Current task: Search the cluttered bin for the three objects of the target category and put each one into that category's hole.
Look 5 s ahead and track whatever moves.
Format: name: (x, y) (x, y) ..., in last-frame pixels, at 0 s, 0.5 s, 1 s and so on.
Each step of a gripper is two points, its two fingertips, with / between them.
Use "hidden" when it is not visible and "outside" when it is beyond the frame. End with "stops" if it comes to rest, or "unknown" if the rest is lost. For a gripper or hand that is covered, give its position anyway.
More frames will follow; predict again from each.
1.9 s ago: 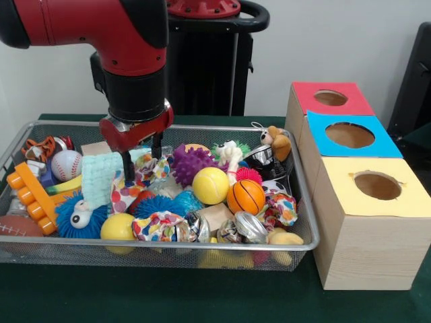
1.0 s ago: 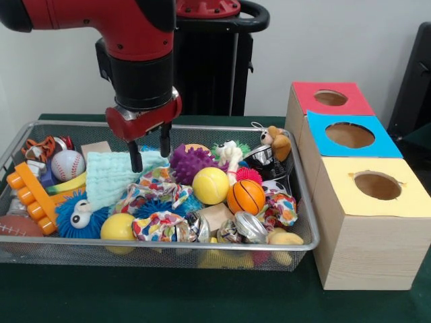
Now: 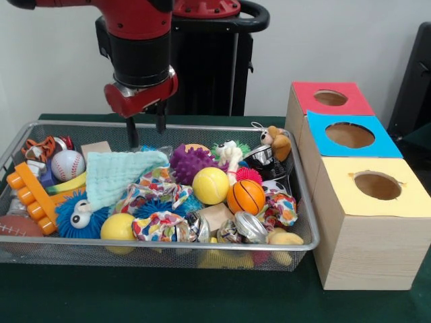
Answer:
gripper: (157, 134)/(139, 146) (163, 124)/(146, 136) (166, 122)/(150, 133) (168, 121)/(152, 132) (170, 123)/(153, 134) (175, 130)/(159, 142) (173, 139)/(156, 149) (170, 138)/(153, 149) (166, 138)/(148, 148) (154, 139)/(136, 149) (153, 145)/(135, 155)

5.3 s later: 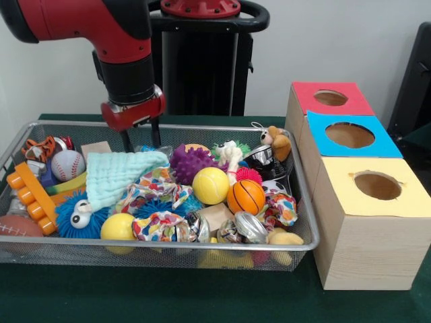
crushed plastic bottle with blue label: (155, 155) (156, 157) (158, 158) (158, 158) (158, 158) (158, 158) (158, 158) (158, 158) (159, 159) (162, 159) (163, 159)
gripper: (154, 148)/(136, 158) (161, 154)/(143, 163) (165, 158)/(147, 167) (165, 158)/(148, 167) (165, 158)/(148, 167) (166, 159)/(148, 167) (166, 159)/(148, 168) (166, 159)/(148, 168) (166, 159)/(149, 169) (171, 159)/(154, 169) (174, 159)/(157, 169)

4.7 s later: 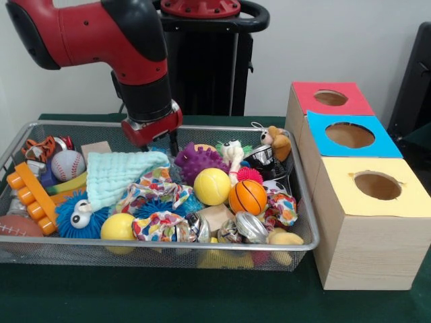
gripper: (173, 159)/(156, 169) (174, 159)/(157, 169) (174, 159)/(157, 170) (173, 160)/(157, 170) (173, 160)/(158, 169) (170, 162)/(170, 162) (170, 161)/(170, 161) (171, 161)/(155, 170) stops

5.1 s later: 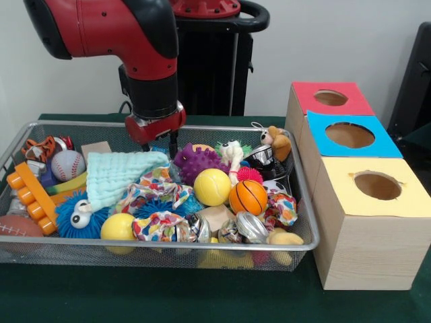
crushed plastic bottle with blue label: (162, 159) (162, 158) (162, 158) (162, 157) (162, 156) (163, 156) (164, 155) (166, 152) (165, 152) (158, 159) (158, 159)
gripper: (171, 160)/(154, 169) (172, 159)/(155, 167) (172, 158)/(156, 166) (172, 158)/(155, 165) (173, 158)/(155, 165) (174, 157)/(157, 164) (176, 156)/(158, 163) (179, 152)/(161, 159) (187, 148)/(169, 155) (200, 147)/(182, 154) (203, 147)/(186, 154)

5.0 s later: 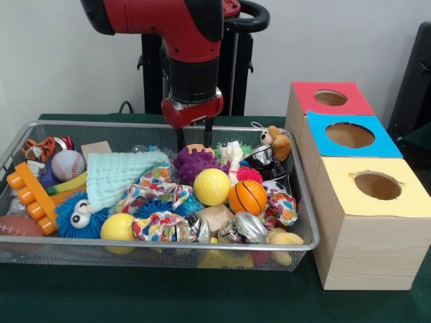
crushed plastic bottle with blue label: (158, 159) (158, 159) (157, 159) (157, 159) (157, 159) (156, 159) (147, 157) (143, 157) (139, 157) stops
gripper: (203, 147)/(186, 154) (194, 147)/(176, 154) (177, 144)/(158, 151) (176, 144)/(157, 151) (182, 145)/(163, 151) (184, 146)/(166, 153) (174, 146)/(156, 152) (170, 147)/(151, 152) (162, 153)/(143, 157) (156, 159)/(137, 163) (154, 161)/(135, 164)

